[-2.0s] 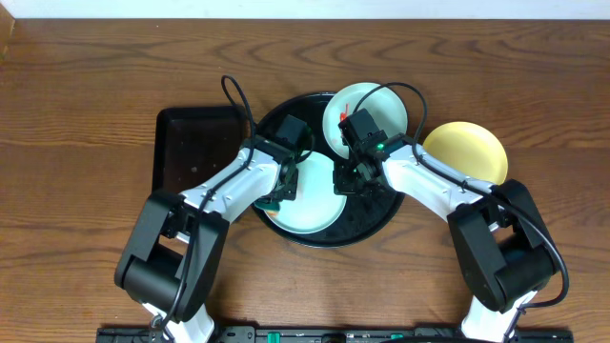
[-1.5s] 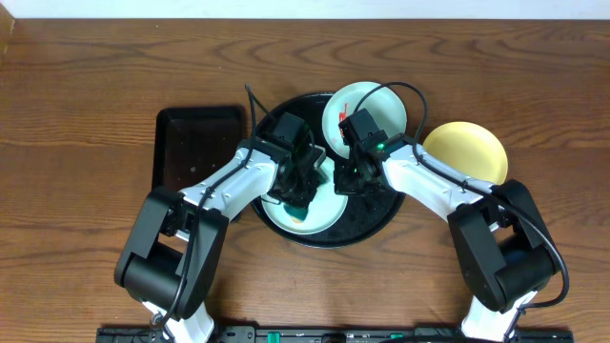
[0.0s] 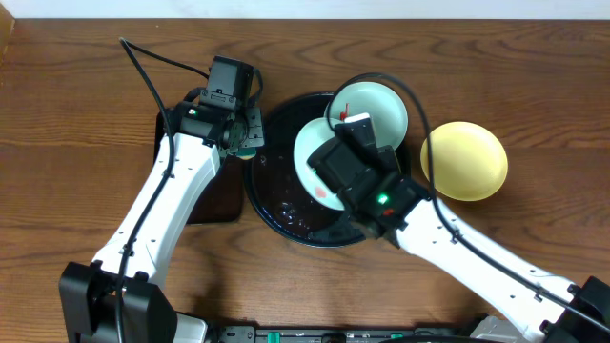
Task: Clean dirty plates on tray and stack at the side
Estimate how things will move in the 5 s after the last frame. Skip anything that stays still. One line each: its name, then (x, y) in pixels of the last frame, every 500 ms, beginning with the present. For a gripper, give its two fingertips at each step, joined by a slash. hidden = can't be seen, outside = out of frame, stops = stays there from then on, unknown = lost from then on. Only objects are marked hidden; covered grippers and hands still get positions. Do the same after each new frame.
mint green plate: (335, 164) (343, 161) (351, 158) (381, 154) (450, 151) (472, 156) (464, 160) stops
mint green plate: (365, 122) (365, 122) (365, 122) (365, 122) (365, 122) (365, 122) (365, 121) (365, 120) (365, 119) (354, 132) (342, 154)
robot's right gripper: (370, 153)/(370, 153) (372, 139)/(372, 139) (377, 142)/(377, 142) (405, 156)/(405, 156) (521, 162)/(521, 162) (506, 177)/(507, 177) (484, 132)/(496, 139) (408, 122)/(421, 124) (403, 119)/(411, 119) (400, 127)/(400, 127) (376, 161)/(376, 161)

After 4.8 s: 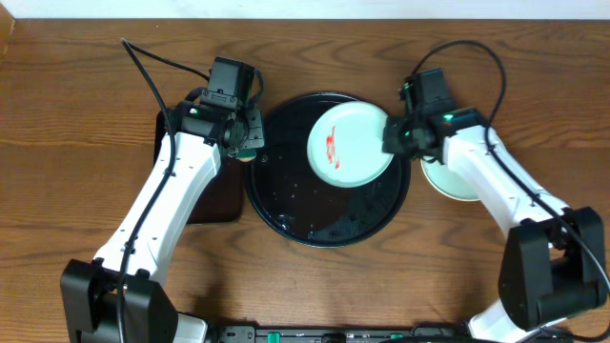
mint green plate: (350, 144) (331, 170) (330, 170) (330, 169) (329, 169) (329, 169) (324, 170) (320, 171) (317, 168) stops
green and yellow sponge: (245, 143) (245, 143) (263, 156) (292, 163) (298, 166) (305, 155) (296, 163) (289, 165) (290, 162) (294, 159) (297, 164)
round black tray: (327, 170) (327, 170) (327, 170) (327, 169) (326, 169) (326, 169) (323, 170) (318, 171) (316, 168) stops
rectangular black tray: (197, 165) (197, 165) (197, 165) (197, 165) (197, 165) (197, 165) (193, 165) (189, 165) stops
robot's left gripper: (240, 130)/(243, 130) (240, 130)/(243, 130) (267, 147)/(269, 147) (298, 160)/(301, 160) (303, 166)/(306, 166) (314, 148)/(316, 148) (293, 161)/(295, 161) (287, 162)/(290, 163) (304, 177)/(307, 177) (288, 152)/(291, 152) (303, 170)/(306, 171)
robot's right gripper: (392, 141)/(392, 141) (370, 172)/(372, 173) (369, 172)/(369, 172) (369, 172)/(369, 172) (367, 172)/(367, 172) (367, 172)/(367, 172) (364, 172)/(364, 172) (358, 172)/(358, 172) (357, 172)/(357, 172) (353, 173)/(353, 173) (352, 172)/(352, 172)

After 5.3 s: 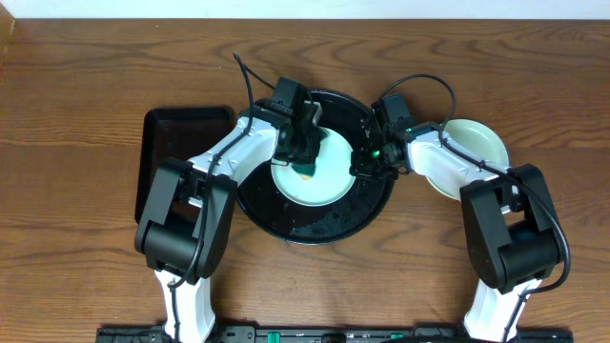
green and yellow sponge: (307, 156) (290, 165) (291, 162) (298, 151) (304, 139) (286, 150) (282, 158) (288, 164) (294, 169) (304, 173) (309, 171)
robot's left gripper: (310, 153)/(312, 154) (289, 163)/(292, 164) (294, 154)/(297, 155) (297, 166)/(300, 167) (304, 130)/(307, 131) (280, 148)/(283, 149) (286, 152)/(288, 153) (291, 152)/(293, 153) (297, 167)/(300, 168) (305, 170)/(307, 171) (316, 162)/(318, 163)

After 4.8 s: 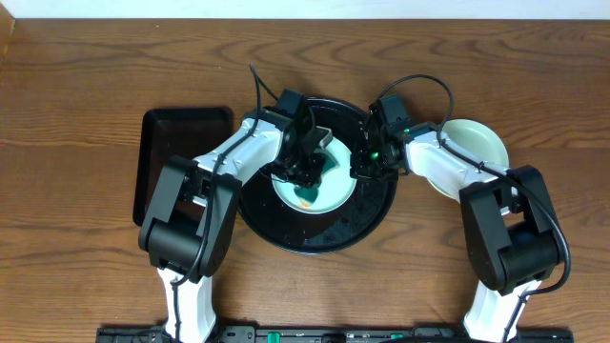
mint green plate: (315, 173) (314, 171) (314, 172) (314, 172) (314, 172) (314, 172) (317, 169) (335, 159) (351, 149) (356, 137) (367, 127)
green and yellow sponge: (314, 179) (301, 158) (301, 176) (302, 158) (309, 163) (302, 158) (279, 144) (272, 151) (268, 155) stops
robot's left gripper: (317, 182)/(319, 183) (298, 152)/(300, 153) (302, 180)/(304, 181) (302, 154)/(305, 155) (296, 176)/(298, 177) (307, 151)/(309, 152) (273, 137)/(276, 138) (267, 147)/(269, 147) stops
robot's right gripper: (352, 174)/(352, 174) (352, 174)/(352, 174) (352, 173)/(352, 173) (352, 173)/(352, 173) (352, 173)/(352, 173) (352, 173)/(352, 173) (351, 173)/(351, 173) (369, 166)/(369, 166) (392, 144)/(392, 144) (394, 138)/(394, 138) (398, 135)/(398, 135)

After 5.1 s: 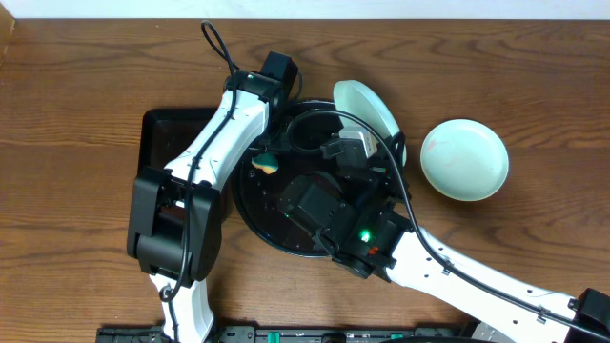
mint green plate: (370, 125) (373, 123) (366, 128) (384, 149) (433, 152) (471, 162) (467, 160) stops
green and yellow sponge: (268, 155) (268, 155) (268, 155) (268, 155) (269, 155) (269, 155) (268, 150) (219, 147) (184, 150) (187, 160) (189, 168)
robot's left gripper: (267, 147)/(269, 147) (267, 147)/(270, 147) (267, 147)/(270, 147) (268, 147)/(271, 147) (268, 147)/(271, 147) (268, 147)/(271, 147) (269, 144)/(271, 144) (220, 129)/(224, 130) (179, 149)/(183, 149) (166, 157)/(200, 152) (165, 157)/(201, 152)
robot's right gripper: (400, 135)/(400, 135) (403, 134)/(403, 134) (397, 135)/(397, 135) (403, 154)/(403, 154) (470, 159)/(470, 159) (528, 174)/(528, 174) (507, 179)/(520, 187) (466, 142)/(484, 149) (425, 141)/(449, 145) (408, 147)/(433, 150) (407, 152)/(432, 154)

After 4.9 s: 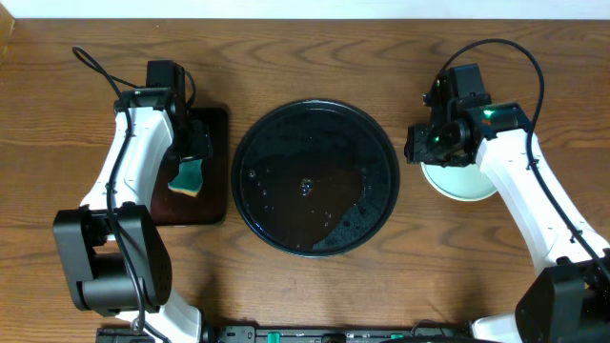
robot's left gripper: (165, 157)/(201, 152) (165, 157)/(201, 152) (165, 157)/(201, 152) (165, 157)/(201, 152) (165, 157)/(201, 152) (165, 157)/(201, 152) (165, 157)/(201, 152) (165, 157)/(201, 152) (163, 156)/(199, 151) (124, 126)/(169, 116) (136, 173)/(179, 164)
robot's right gripper: (407, 151)/(432, 153) (402, 160)/(448, 162) (443, 162)/(503, 159) (503, 177)/(575, 180) (483, 184)/(548, 184) (451, 191)/(507, 186) (441, 198)/(493, 192) stops

